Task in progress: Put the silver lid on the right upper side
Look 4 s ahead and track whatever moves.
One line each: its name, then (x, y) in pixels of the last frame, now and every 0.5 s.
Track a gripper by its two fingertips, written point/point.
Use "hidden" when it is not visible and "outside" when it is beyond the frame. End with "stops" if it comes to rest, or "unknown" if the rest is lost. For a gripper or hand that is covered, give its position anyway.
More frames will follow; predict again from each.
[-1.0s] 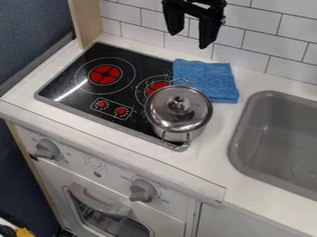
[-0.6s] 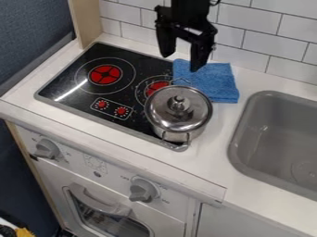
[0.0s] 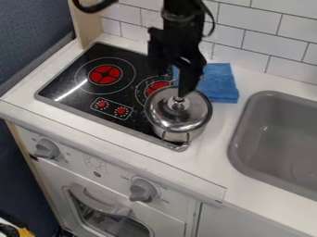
silver lid: (179, 107) (179, 107) (179, 104) (177, 95) (184, 89) (204, 86) (224, 84) (220, 86) (217, 87)
black robot gripper: (158, 75)/(183, 96) (165, 103)/(186, 118) (170, 99)/(185, 111) (169, 89)/(182, 99) (176, 81)/(188, 90) (196, 78)/(207, 87) (216, 75)/(227, 83) (208, 74)/(226, 85) (200, 72)/(225, 87)

